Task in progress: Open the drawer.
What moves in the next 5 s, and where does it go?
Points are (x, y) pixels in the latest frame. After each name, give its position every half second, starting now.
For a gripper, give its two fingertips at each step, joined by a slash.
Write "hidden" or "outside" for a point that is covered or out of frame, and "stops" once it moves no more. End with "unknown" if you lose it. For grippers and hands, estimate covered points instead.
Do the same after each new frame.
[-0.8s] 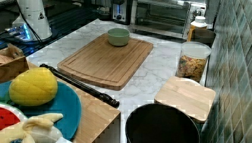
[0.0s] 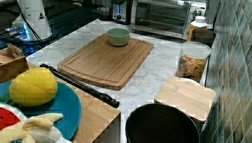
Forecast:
black robot gripper: outside outside (107, 33)/(127, 30) (84, 56)/(108, 51) (78, 64)/(103, 59) (76, 69)/(102, 63) (74, 74)/(100, 67) (70, 78)/(98, 72) (65, 81)/(94, 77) (70, 84)/(98, 81) (75, 87)/(102, 84)

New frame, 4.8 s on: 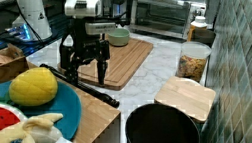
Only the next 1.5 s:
wooden drawer with black handle: (78, 87) (81, 85) (84, 83) (91, 79)
black robot gripper: (74, 87)/(101, 84) (76, 87)/(103, 85) (79, 86)/(105, 85) (88, 79)/(113, 82)

